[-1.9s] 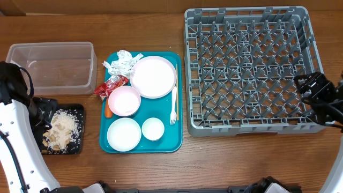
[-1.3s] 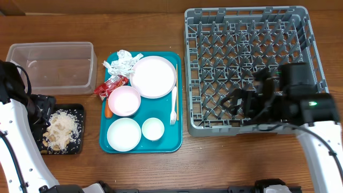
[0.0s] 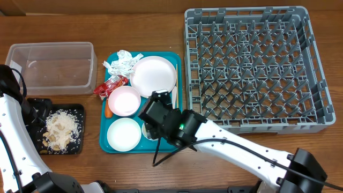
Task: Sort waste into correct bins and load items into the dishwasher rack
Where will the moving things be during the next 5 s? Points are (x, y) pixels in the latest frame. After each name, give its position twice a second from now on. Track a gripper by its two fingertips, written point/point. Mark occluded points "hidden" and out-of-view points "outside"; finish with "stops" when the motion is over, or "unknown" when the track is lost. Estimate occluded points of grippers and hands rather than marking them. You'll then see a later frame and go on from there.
robot's left gripper: (37, 148)/(47, 118) (37, 148)/(47, 118) (37, 148)/(47, 118) (37, 148)/(47, 118) (37, 148)/(47, 118) (37, 148)/(47, 118) (37, 148)/(47, 118) (49, 145)/(57, 114) (81, 126)/(100, 102) (117, 120)/(146, 114) (125, 127)/(146, 123)
robot's right gripper: (149, 123)/(168, 118) (154, 122)/(169, 119) (138, 130)/(154, 125) (140, 132)/(157, 127) (160, 109)/(190, 107) (207, 96)/(238, 103) (223, 93)/(252, 105) stops

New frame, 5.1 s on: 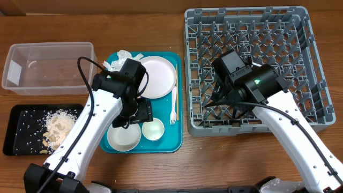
white cup: (153, 129) (153, 129) (153, 129) (153, 129) (154, 129) (162, 124) (176, 103) (161, 82) (153, 65) (170, 68) (188, 70)
robot's left gripper: (126, 123)/(148, 119) (124, 122)/(149, 118) (131, 126)/(151, 124) (134, 127)/(155, 127) (141, 130)/(151, 129) (147, 130)/(147, 130) (165, 102)/(165, 102) (138, 81)/(138, 81) (143, 74)/(143, 73) (164, 81)/(164, 81) (173, 76)/(173, 76)
robot's right gripper: (222, 93)/(252, 105) (222, 93)/(252, 105) (222, 93)/(252, 105) (222, 93)/(252, 105) (222, 93)/(252, 105) (222, 93)/(252, 105) (221, 90)/(250, 102) (218, 62)/(235, 76) (227, 63)/(220, 77) (218, 67)/(211, 82) (212, 62)/(207, 79)

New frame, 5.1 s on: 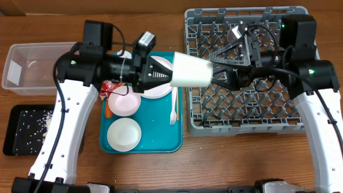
white cup: (192, 71) (204, 67) (201, 63) (199, 61) (197, 59) (198, 61) (198, 61) (197, 60) (196, 59) (195, 57) (198, 53)
robot's left gripper: (176, 76)/(176, 76) (187, 71)/(187, 71) (184, 69)/(184, 69) (181, 66)/(181, 66) (181, 66)/(181, 66) (181, 67)/(181, 67) (181, 68)/(181, 67) (181, 68)/(181, 66) (181, 66)/(181, 66) (180, 66)/(181, 64) (180, 63)/(180, 60)
robot's right gripper: (210, 60)/(205, 77) (202, 56)/(199, 74) (209, 50)/(205, 71) (207, 52)/(203, 71) (206, 49)/(203, 68) (202, 49)/(200, 67) (193, 55)/(193, 70) (193, 51)/(192, 67) (193, 52)/(193, 66) (194, 49)/(192, 63) (196, 46)/(195, 59)

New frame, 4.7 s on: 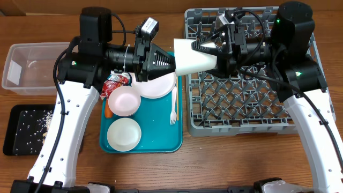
white cup: (195, 56) (200, 51) (223, 37) (248, 48) (272, 69) (276, 79) (275, 85) stops
robot's left gripper: (180, 66)/(181, 64) (179, 61)/(180, 57) (170, 61)/(174, 56) (163, 71)/(168, 66) (160, 75)/(166, 69) (159, 76)/(167, 70) (157, 81)/(167, 75) (155, 85)/(167, 79) (149, 87)/(170, 76) (146, 87)/(168, 76) (144, 87)/(167, 76)
robot's right gripper: (194, 49)/(192, 62) (199, 43)/(197, 57) (224, 31)/(220, 43) (241, 34)/(245, 47) (271, 61)/(285, 72) (269, 66)/(293, 82) (282, 49)/(305, 65) (277, 82)/(279, 83) (278, 85)/(278, 85) (277, 84)/(277, 84) (285, 80)/(286, 81)

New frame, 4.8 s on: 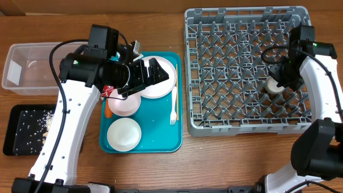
robot's left gripper: (145, 87)/(167, 76) (144, 87)/(167, 77) (144, 87)/(166, 78) (144, 87)/(166, 77) (143, 87)/(166, 77) (143, 89)/(165, 82) (102, 108)/(132, 97) (98, 117)/(127, 106) (102, 141)/(129, 132) (91, 147)/(115, 131) (100, 154)/(119, 141)
robot's right gripper: (279, 81)/(279, 81) (291, 82)/(291, 82) (286, 81)/(286, 81) (280, 79)/(280, 79) (286, 79)/(289, 81) (271, 55)/(297, 72) (241, 52)/(268, 64) stops

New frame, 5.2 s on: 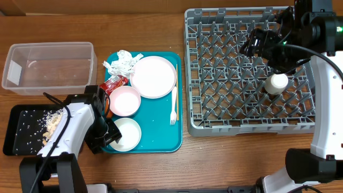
white bowl: (124, 135) (126, 133) (148, 125) (148, 125) (148, 125) (148, 125) (148, 125) (148, 125) (164, 107) (201, 62) (244, 39)
robot's left gripper: (103, 152)/(116, 143) (113, 146)/(124, 138) (136, 141)/(143, 137) (109, 121)/(133, 111) (68, 133)/(91, 112) (49, 155)/(65, 127) (46, 157)/(62, 129) stops
robot's right gripper: (241, 52)/(268, 64) (241, 52)/(268, 64) (241, 52)/(268, 64) (241, 51)/(268, 63) (186, 78)/(211, 75) (133, 131)/(155, 116) (128, 141)/(141, 131) (135, 136)/(142, 132) (138, 131)/(138, 131) (183, 64)/(183, 64) (261, 34)/(261, 34)

